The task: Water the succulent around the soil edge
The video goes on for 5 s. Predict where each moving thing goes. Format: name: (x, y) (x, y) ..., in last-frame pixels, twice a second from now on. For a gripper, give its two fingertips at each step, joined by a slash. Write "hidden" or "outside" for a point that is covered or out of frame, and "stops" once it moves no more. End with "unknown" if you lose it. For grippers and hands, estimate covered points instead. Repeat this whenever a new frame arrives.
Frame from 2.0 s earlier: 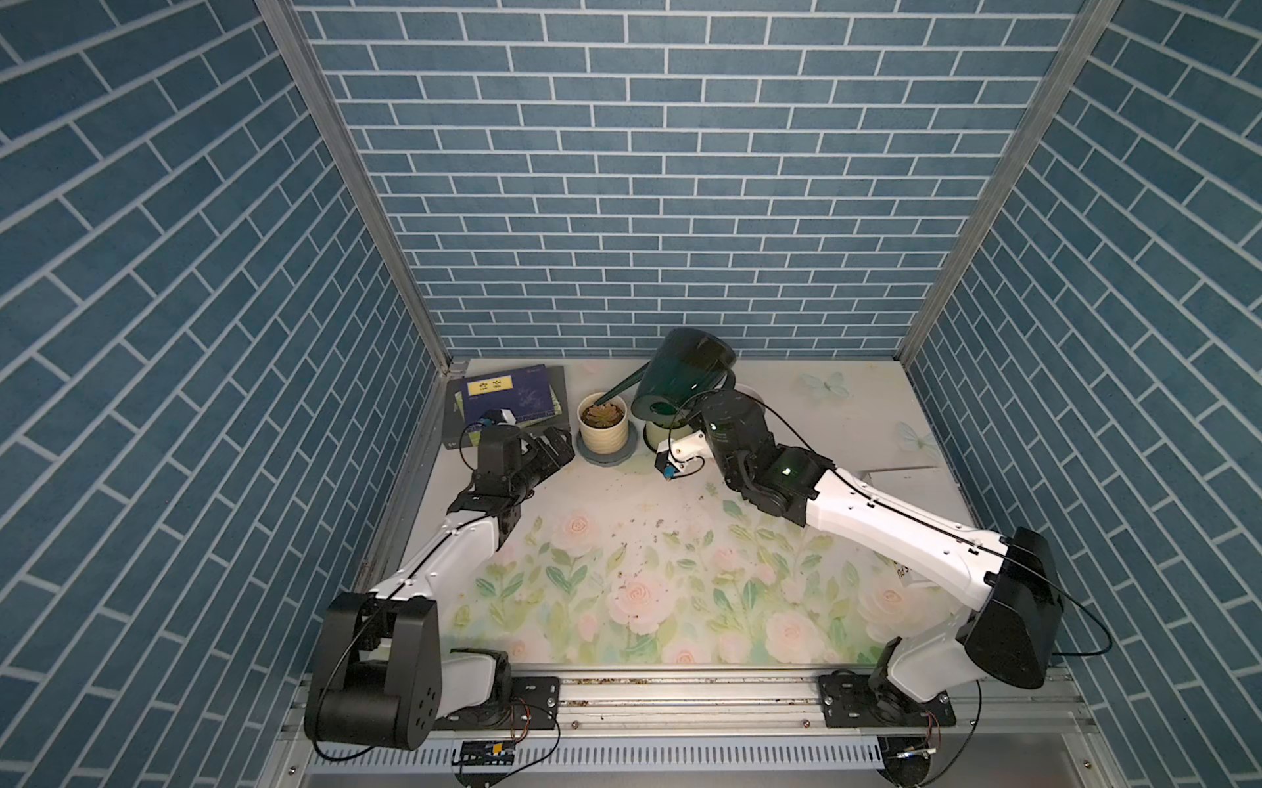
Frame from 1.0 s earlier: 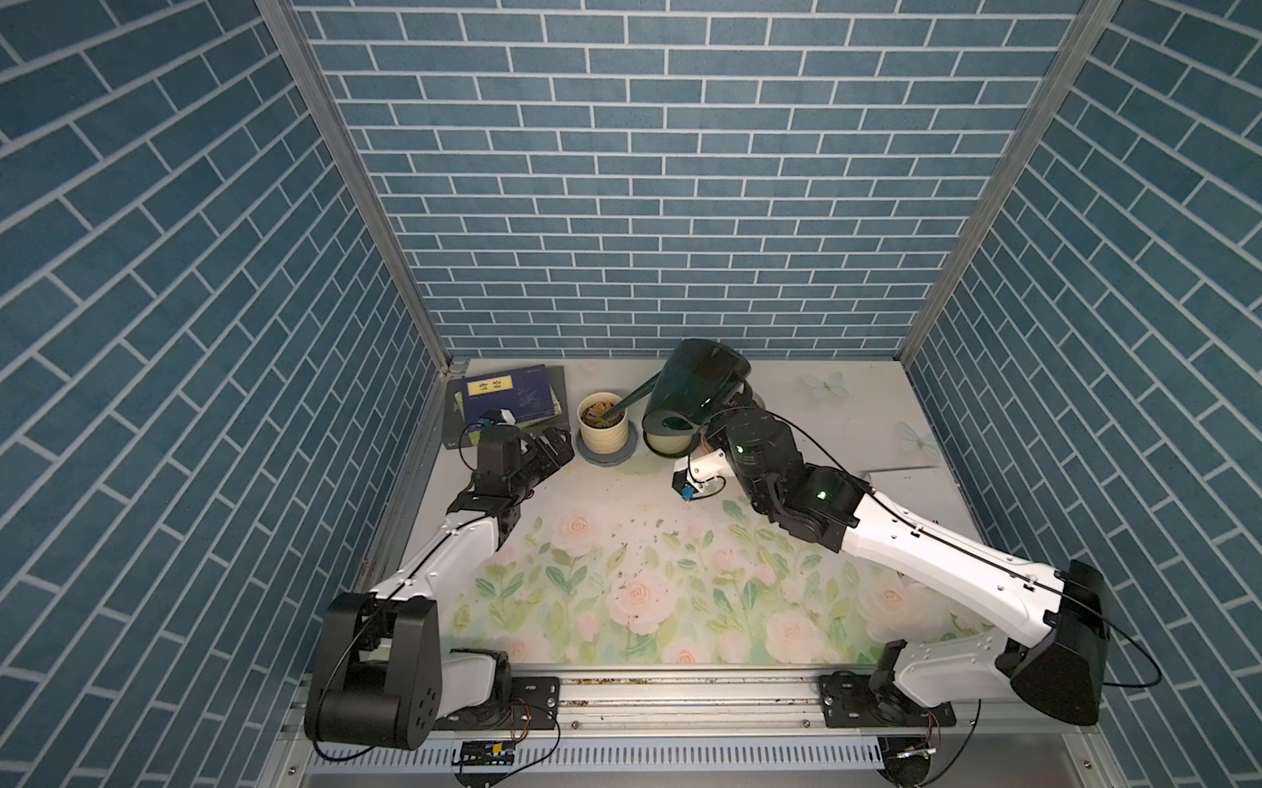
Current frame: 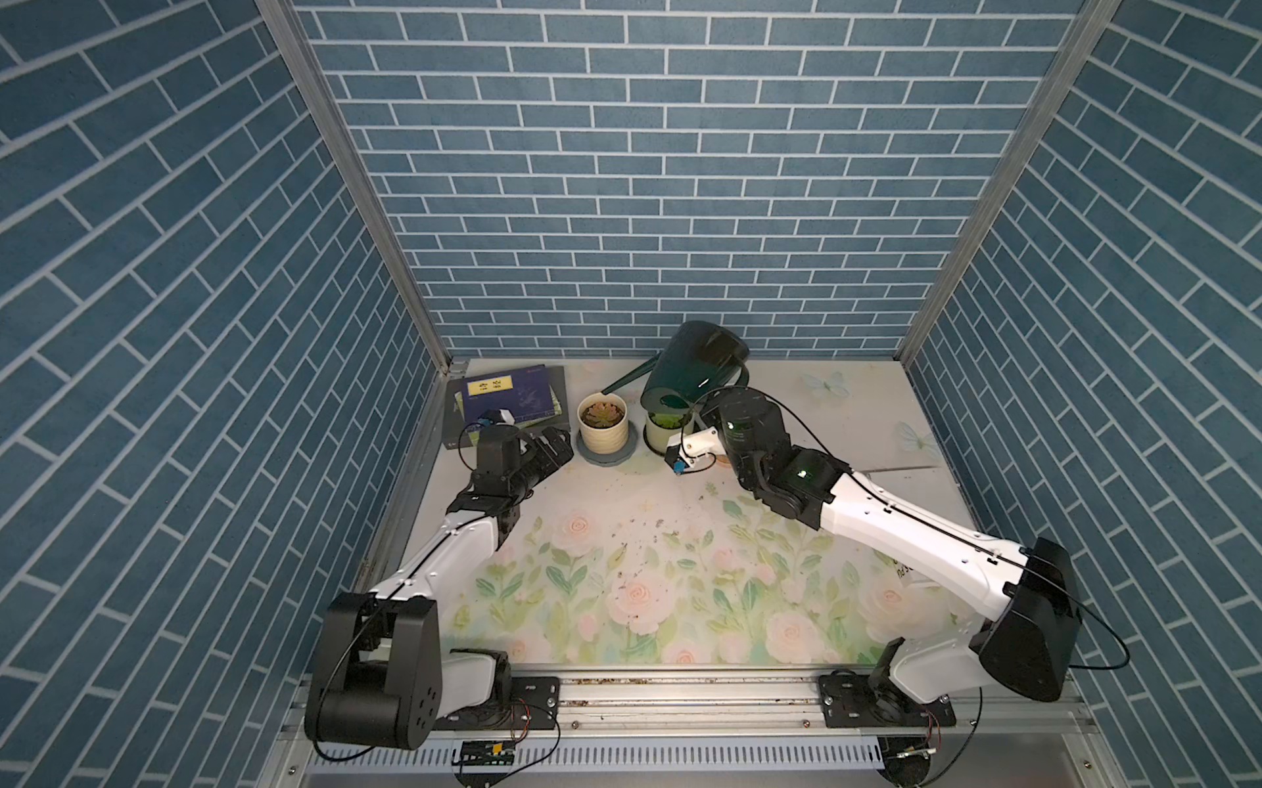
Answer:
dark green watering can: (690, 370) (690, 382) (690, 394) (679, 396) (673, 385) (692, 378) (716, 372) (698, 384) (684, 383) (689, 377) (721, 368)
robot's right gripper: (721, 397)/(713, 387) (742, 406)/(734, 396) (727, 417)/(719, 407) (713, 418)/(705, 409) (704, 405)/(696, 396) (723, 395)/(717, 385) (748, 401)/(741, 391) (732, 411)/(724, 401) (717, 410)/(709, 401) (724, 401)/(718, 391) (738, 408)/(739, 394)

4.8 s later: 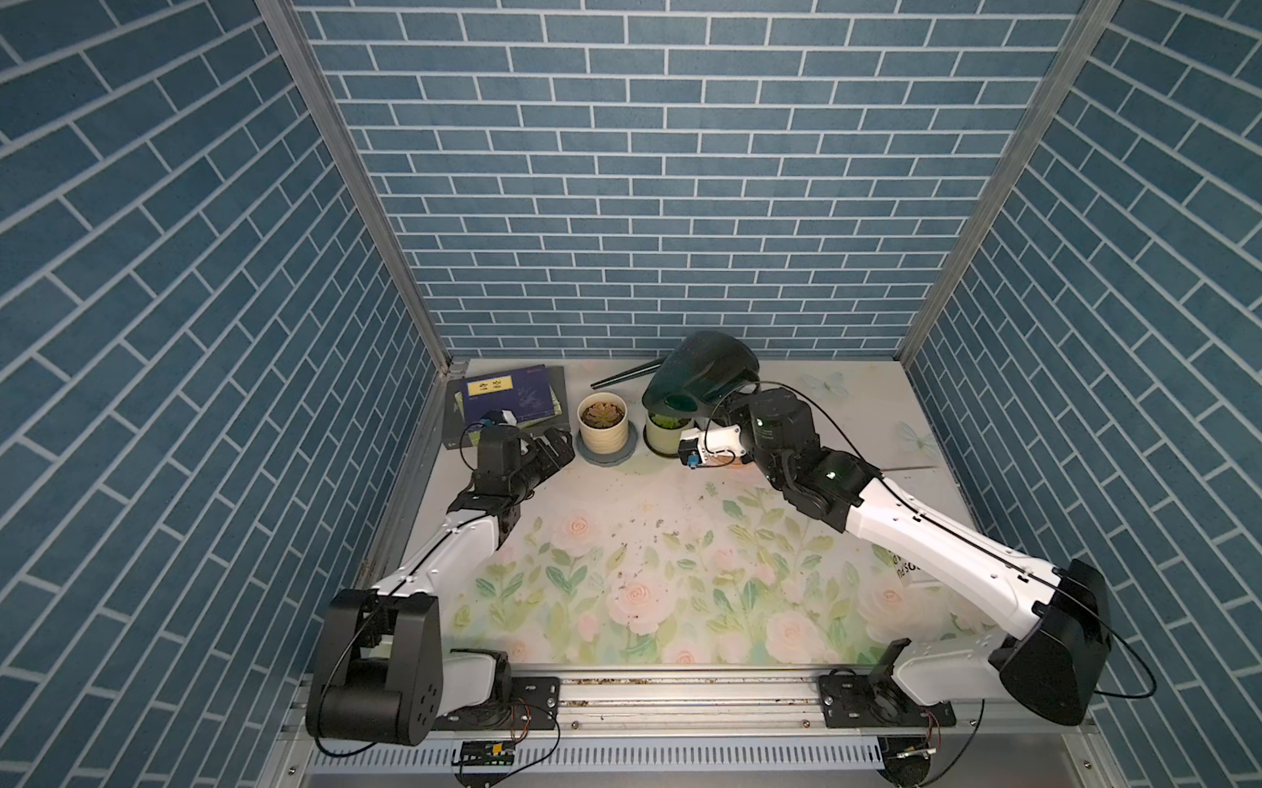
dark green watering can: (696, 376) (759, 355) (813, 348) (839, 393) (832, 397) (817, 390) (807, 397) stops
robot's left gripper: (534, 460)/(569, 435) (533, 460)/(567, 434) (531, 461)/(565, 434) (530, 460)/(564, 433) (527, 460)/(562, 433) (527, 461)/(561, 434) (525, 461)/(560, 433) (523, 461)/(557, 433) (502, 456)/(538, 427) (465, 458)/(508, 430) (447, 474)/(493, 450)
robot's right gripper: (732, 404)/(729, 392) (766, 403)/(774, 391) (824, 392)/(839, 390) (841, 440)/(855, 442) (823, 446)/(836, 446) (816, 427)/(829, 427) (810, 431)/(822, 432) (808, 433)/(825, 433) (818, 411)/(843, 412) (833, 412)/(887, 421) (857, 435)/(912, 452)

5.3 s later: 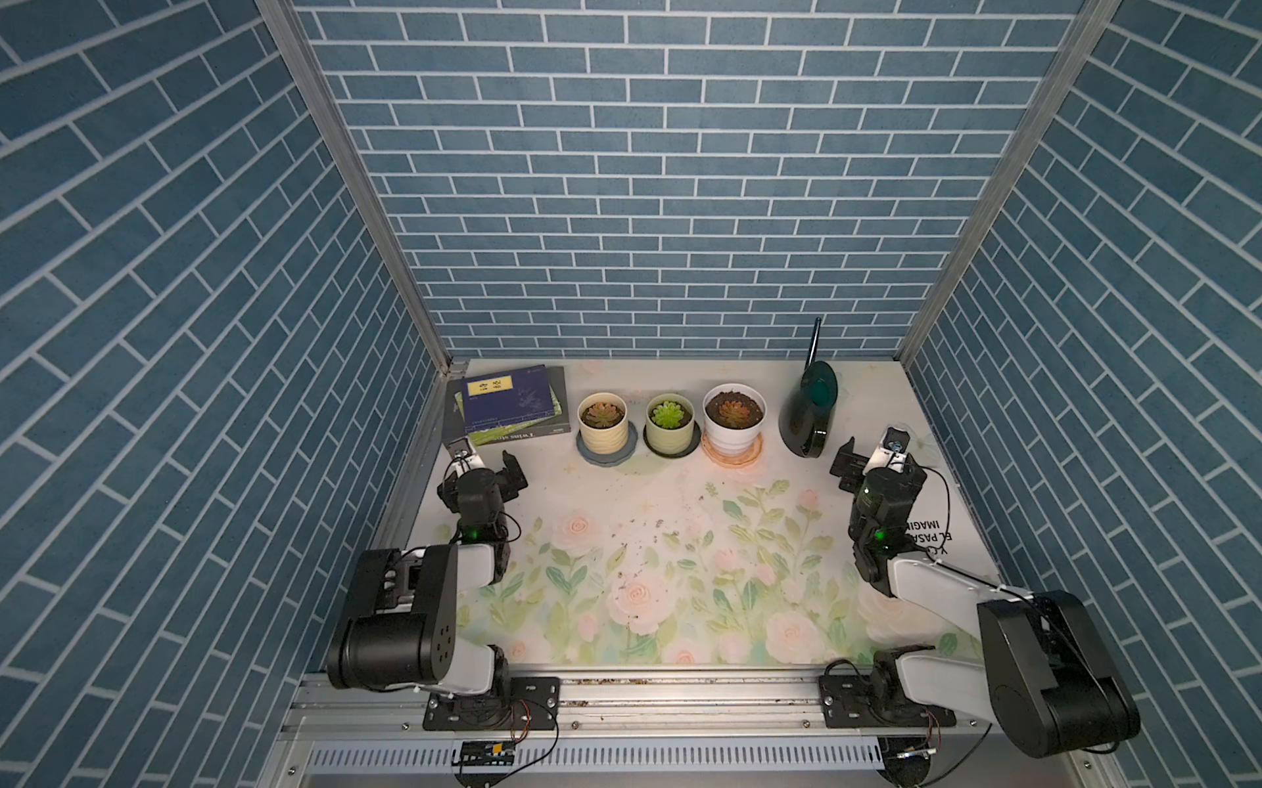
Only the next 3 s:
robot's left gripper: (457, 473)/(505, 454) (465, 464)/(514, 451) (481, 464)/(531, 457) stops
robot's right gripper: (854, 439)/(907, 457) (858, 440)/(910, 459) (855, 438)/(909, 453) (857, 441)/(911, 452) (844, 466)/(896, 473) stops

